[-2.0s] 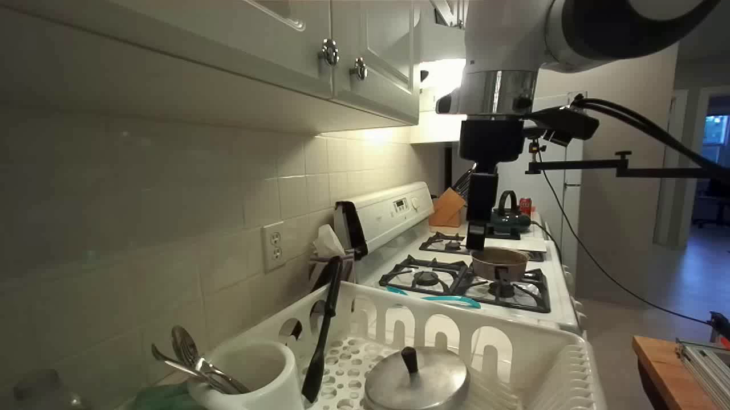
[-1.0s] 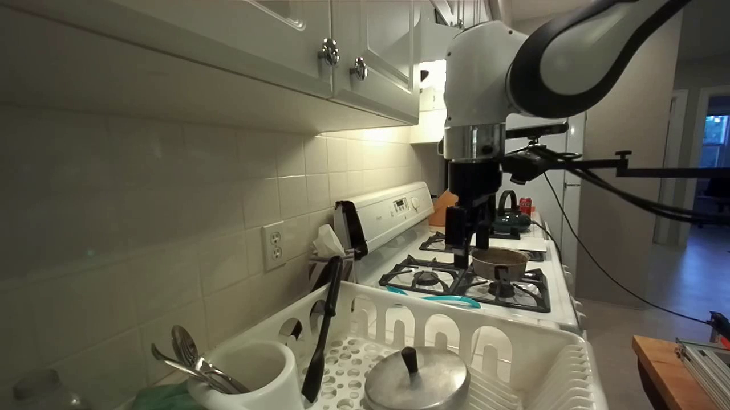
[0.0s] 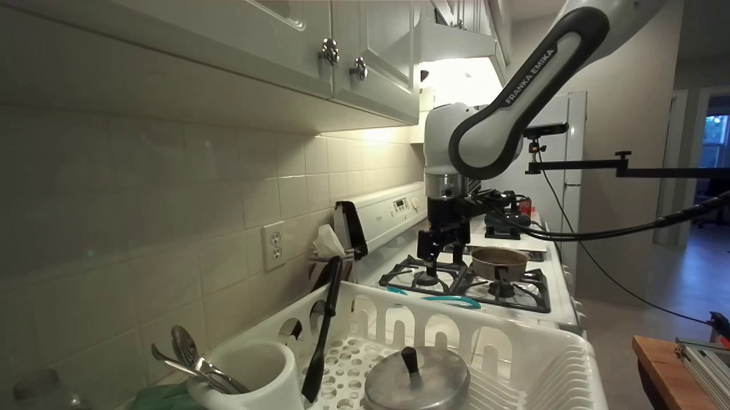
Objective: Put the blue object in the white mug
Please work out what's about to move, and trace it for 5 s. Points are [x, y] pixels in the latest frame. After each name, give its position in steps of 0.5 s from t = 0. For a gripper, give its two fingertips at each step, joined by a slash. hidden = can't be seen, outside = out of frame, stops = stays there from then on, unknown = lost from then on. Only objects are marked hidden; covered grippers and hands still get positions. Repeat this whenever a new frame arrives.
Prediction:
gripper: [458, 264]/[434, 276] [455, 261]/[429, 271] [449, 259]/[430, 274] [435, 270]/[420, 286] [428, 285]/[412, 297] [430, 288]/[414, 300] [425, 294]/[413, 304] [419, 300]/[415, 303] [416, 295]/[415, 295] [417, 295]/[417, 295] [422, 291]/[416, 298]

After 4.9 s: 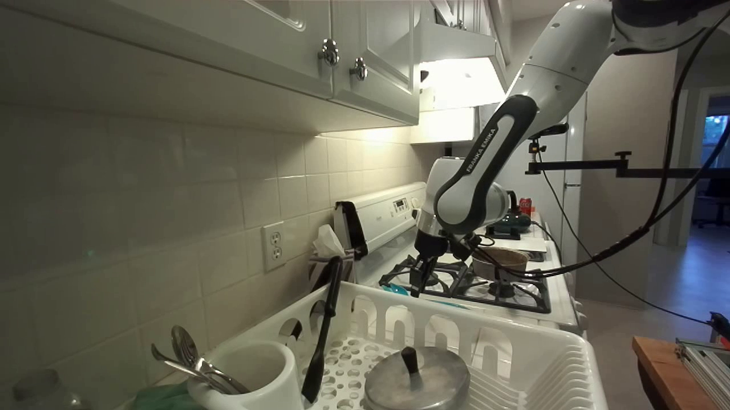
blue pasta fork: [427, 296] [427, 296] [426, 298] [425, 297] [421, 289] [412, 277] [400, 271] [393, 266] [382, 269] stops
gripper: [421, 291]/[416, 296] [427, 290]/[417, 304] [428, 300]/[420, 310] [422, 303]/[419, 307] [417, 289]/[415, 292] [406, 277]/[401, 279] [391, 272]/[387, 274] [385, 264]/[379, 265] [375, 268]/[367, 268] stops

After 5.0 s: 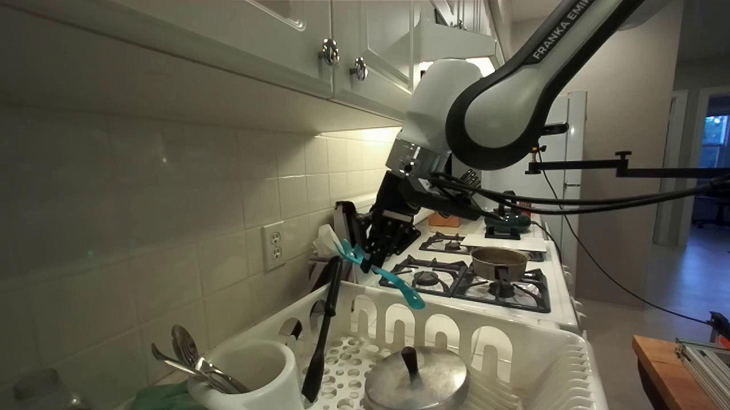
blue pasta fork: [379, 272] [366, 273] [354, 274] [334, 283] [312, 292] [294, 304] [273, 300] [259, 301] [257, 308] [255, 315] [252, 324]
gripper: [374, 272]/[365, 271] [370, 268]/[361, 267] [352, 270]/[342, 269] [330, 273]/[320, 272] [309, 280]/[299, 280] [294, 293]/[283, 293] [271, 286]/[259, 285] [260, 288]/[248, 287] [258, 301]/[246, 302] [257, 308]/[245, 309] [257, 318]/[244, 319]

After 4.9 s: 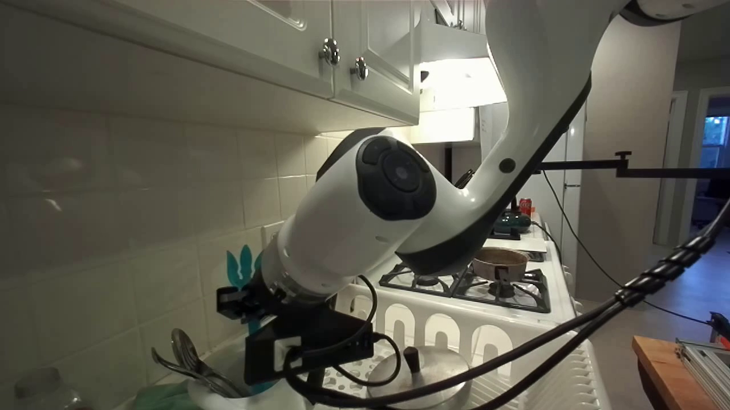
blue pasta fork: [252, 323] [253, 330] [250, 335] [246, 341] [244, 341] [246, 341] [245, 341] [244, 341] [245, 341] [241, 341] [235, 337]
gripper: [256, 316]/[244, 318] [257, 324]/[244, 326] [256, 327]/[239, 329] [270, 327]/[218, 333] [277, 309]/[217, 315] [262, 296]/[223, 301] [243, 308]/[235, 310] [248, 309]/[220, 315] [264, 306]/[207, 323] [259, 312]/[201, 330] [236, 318]/[210, 326]

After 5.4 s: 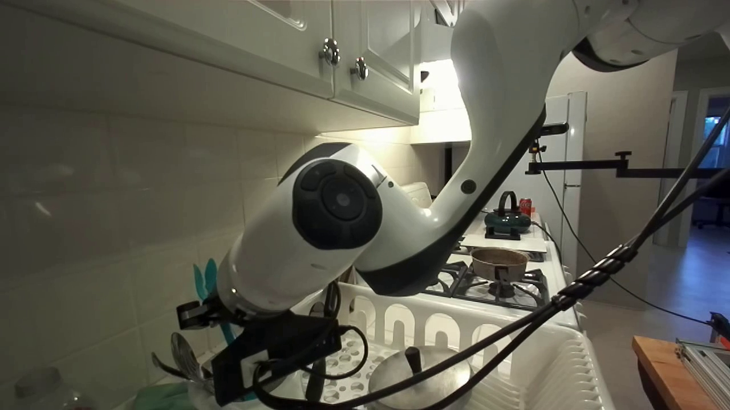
blue pasta fork: [229, 331] [223, 325] [233, 332] [240, 335] [244, 335] [246, 337] stops
gripper: [225, 318]/[213, 321] [216, 312]/[203, 316] [225, 320]/[212, 325] [240, 323]/[228, 327] [244, 323]/[232, 326] [256, 324]/[222, 333] [271, 313]/[205, 327] [292, 309]/[228, 324] [334, 301]/[279, 324] [350, 292]/[303, 312] [375, 296]/[336, 314]

